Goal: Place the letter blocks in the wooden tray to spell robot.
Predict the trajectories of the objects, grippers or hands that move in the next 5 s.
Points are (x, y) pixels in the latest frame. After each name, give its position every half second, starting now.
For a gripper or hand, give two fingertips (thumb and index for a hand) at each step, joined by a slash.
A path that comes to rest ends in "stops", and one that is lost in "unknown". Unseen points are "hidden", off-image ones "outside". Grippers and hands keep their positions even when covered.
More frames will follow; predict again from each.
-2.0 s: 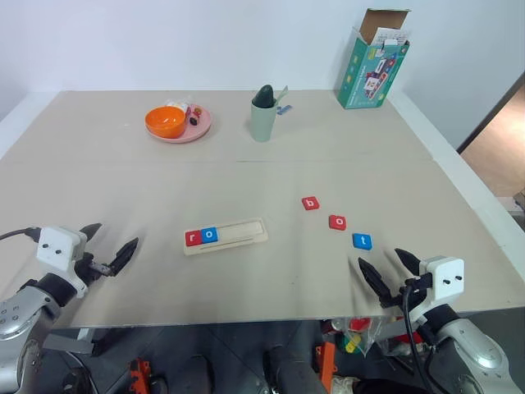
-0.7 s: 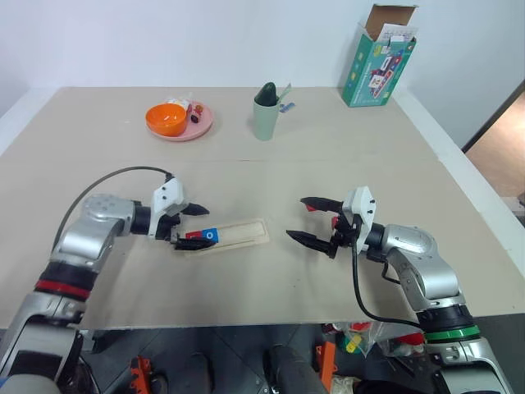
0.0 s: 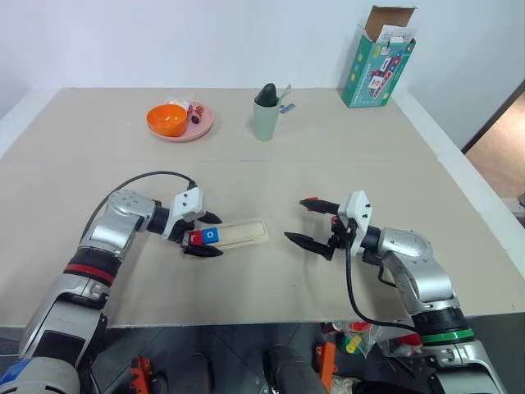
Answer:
wooden tray: (226, 236) (231, 235) (242, 237) (266, 242) (268, 242) (264, 243) stops
red letter r block: (194, 238) (198, 235) (209, 236) (232, 236) stops
blue letter o block: (210, 236) (213, 233) (225, 236) (247, 237) stops
red letter b block: (312, 204) (314, 204) (317, 204) (317, 204) (317, 204) (317, 204) (320, 205) (317, 204) (316, 202) (317, 214) (319, 242)
left gripper: (222, 222)/(224, 253) (225, 221)/(227, 249) (236, 223)/(239, 251) (260, 226)/(260, 255) (261, 226)/(261, 255) (256, 222)/(256, 254) (229, 214)/(240, 250) (227, 220)/(244, 258) (233, 221)/(251, 259) (234, 226)/(252, 263) (233, 226)/(250, 265)
right gripper: (284, 233)/(299, 202) (283, 233)/(298, 203) (282, 231)/(297, 199) (283, 233)/(298, 201) (285, 233)/(299, 202) (287, 222)/(304, 195) (291, 196)/(322, 187) (302, 204)/(330, 197) (307, 203)/(324, 199) (310, 216)/(325, 212) (309, 243)/(327, 239)
human hand on the left: outside outside (2, 327)/(11, 302) (4, 331)/(18, 305) (7, 325)/(22, 299) (2, 289)/(10, 273) outside outside outside outside outside

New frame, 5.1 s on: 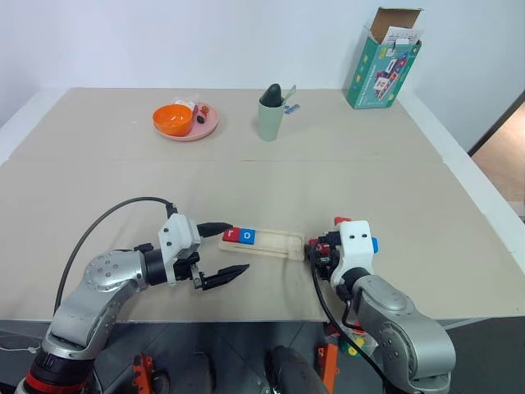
red letter b block: (319, 245) (319, 246) (319, 246) (316, 245) (288, 231) (266, 234) (261, 235) (260, 235) (258, 235) stops
left gripper: (233, 226)/(250, 265) (239, 230)/(255, 270) (243, 233)/(259, 275) (241, 232)/(257, 273) (234, 227)/(252, 262) (214, 223)/(234, 254) (213, 228)/(233, 260) (215, 228)/(235, 261) (220, 227)/(237, 262) (225, 226)/(241, 263) (224, 225)/(240, 262)
right gripper: (308, 246)/(327, 243) (311, 251)/(326, 231) (315, 258)/(317, 228) (309, 254)/(309, 237) (280, 239)/(281, 223) (257, 242)/(259, 226) (252, 243)/(256, 227) (250, 242)/(253, 227) (259, 232)/(265, 219) (267, 220)/(278, 210) (267, 217)/(273, 212)

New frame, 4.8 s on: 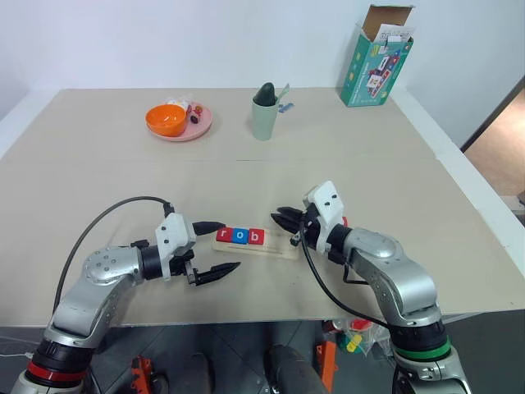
red letter o block: (339, 222) (339, 222) (339, 222) (339, 223) (340, 223) (339, 223) (338, 222) (336, 222) (321, 235) (316, 243) (317, 245)
left gripper: (226, 225)/(240, 263) (222, 225)/(239, 262) (219, 226)/(237, 260) (222, 230)/(239, 266) (228, 236)/(242, 276) (234, 237)/(246, 278) (236, 237)/(247, 279) (238, 239)/(249, 281) (235, 244)/(245, 285) stops
right gripper: (270, 214)/(276, 209) (262, 222)/(267, 218) (255, 230)/(258, 226) (271, 221)/(283, 218) (301, 204)/(329, 200) (311, 209)/(345, 205) (315, 217)/(347, 213) (326, 223)/(343, 219) (314, 237)/(329, 233) (308, 247)/(321, 236) (308, 254)/(312, 230)

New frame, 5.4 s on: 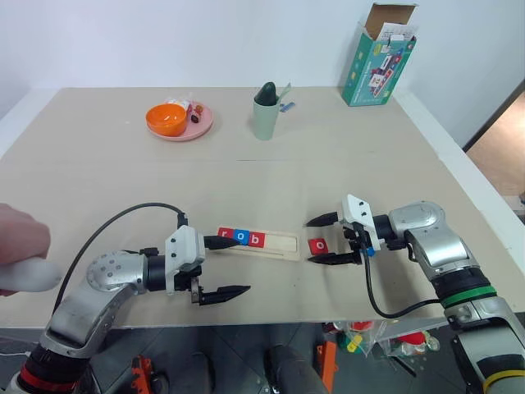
red letter o block: (318, 246) (317, 246) (301, 238) (282, 238) (273, 239) (269, 233) (268, 231) stops
right gripper: (308, 259)/(305, 225) (311, 257)/(308, 234) (295, 247)/(294, 230) (274, 247)/(275, 230) (265, 248)/(267, 231) (261, 241)/(264, 225) (260, 239)/(263, 222) stops

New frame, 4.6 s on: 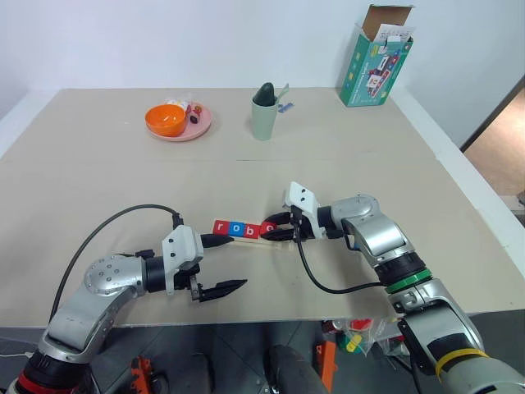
blue letter t block: (362, 244) hidden hidden (363, 244) (363, 244) (364, 244) (365, 245) (365, 244) (366, 241) (332, 229) (310, 224)
right gripper: (260, 236)/(263, 220) (258, 236)/(262, 220) (259, 236)/(262, 219) (260, 238)/(262, 221) (259, 239)/(262, 222) (255, 229)/(264, 203) (317, 207)/(347, 191) (341, 229)/(375, 224) (355, 240)/(375, 238) (324, 231)/(340, 227) (303, 222)/(321, 216)

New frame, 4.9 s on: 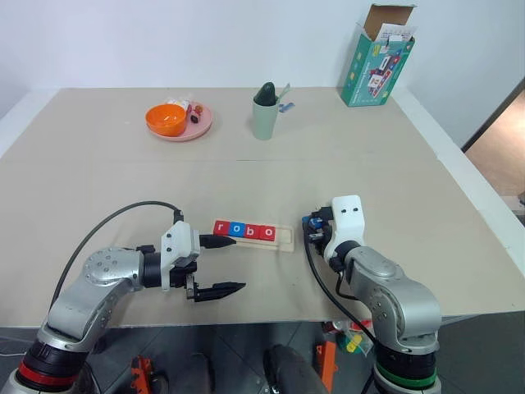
blue letter t block: (311, 223) (305, 227) (303, 229) (306, 229) (304, 229) (312, 218) (297, 225) (281, 232) (283, 233) (285, 234) (281, 233)
left gripper: (237, 241)/(246, 284) (237, 241)/(246, 283) (240, 237)/(250, 280) (237, 239)/(248, 282) (236, 239)/(248, 282) (238, 238)/(249, 281) (236, 235)/(249, 277) stops
right gripper: (304, 226)/(319, 220) (300, 209)/(329, 200) (299, 239)/(304, 208) (299, 243)/(298, 216) (299, 236)/(300, 220) (306, 227)/(308, 210) (290, 234)/(292, 218) (275, 240)/(277, 225) (277, 241)/(279, 226) (280, 242)/(282, 227) (274, 240)/(277, 224)

